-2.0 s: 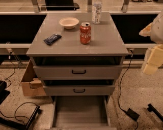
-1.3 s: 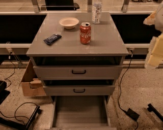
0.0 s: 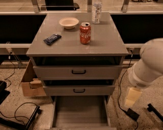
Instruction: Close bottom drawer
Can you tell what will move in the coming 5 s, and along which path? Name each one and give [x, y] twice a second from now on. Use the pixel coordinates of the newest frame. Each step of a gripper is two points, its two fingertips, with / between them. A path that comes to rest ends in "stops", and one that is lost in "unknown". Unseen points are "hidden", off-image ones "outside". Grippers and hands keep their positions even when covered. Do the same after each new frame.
robot gripper with yellow fingers: [128, 106]/[128, 70] [124, 111]/[125, 76] [120, 114]/[122, 81] [109, 127]/[112, 98] [101, 129]/[104, 107] [99, 129]/[102, 110] [96, 129]/[100, 115] [92, 129]/[96, 121] [90, 129]/[94, 123] [88, 129]/[92, 123] [86, 129]/[90, 123]

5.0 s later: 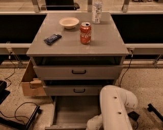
gray drawer with black handle: [80, 113] [80, 111] [80, 107] [80, 106] [80, 106] [80, 103] [80, 102] stops
robot gripper with yellow fingers: [86, 129]/[90, 123] [84, 129]/[89, 118] [84, 128]/[89, 112] [85, 127]/[89, 111] [88, 122]/[92, 107] [89, 120]/[93, 104] [92, 114]/[95, 100] [92, 113]/[95, 100] [91, 116]/[95, 100] [90, 120]/[94, 101] [90, 118]/[95, 100]

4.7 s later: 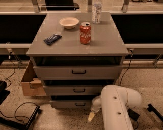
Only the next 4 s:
robot gripper with yellow fingers: [89, 121]/[94, 101] [91, 117]/[95, 99] [92, 112]/[97, 98] [94, 108]/[97, 96] [93, 109]/[97, 97] [96, 110]/[100, 99] [104, 113]/[107, 101] [115, 119]/[118, 108] [129, 129]/[131, 126]

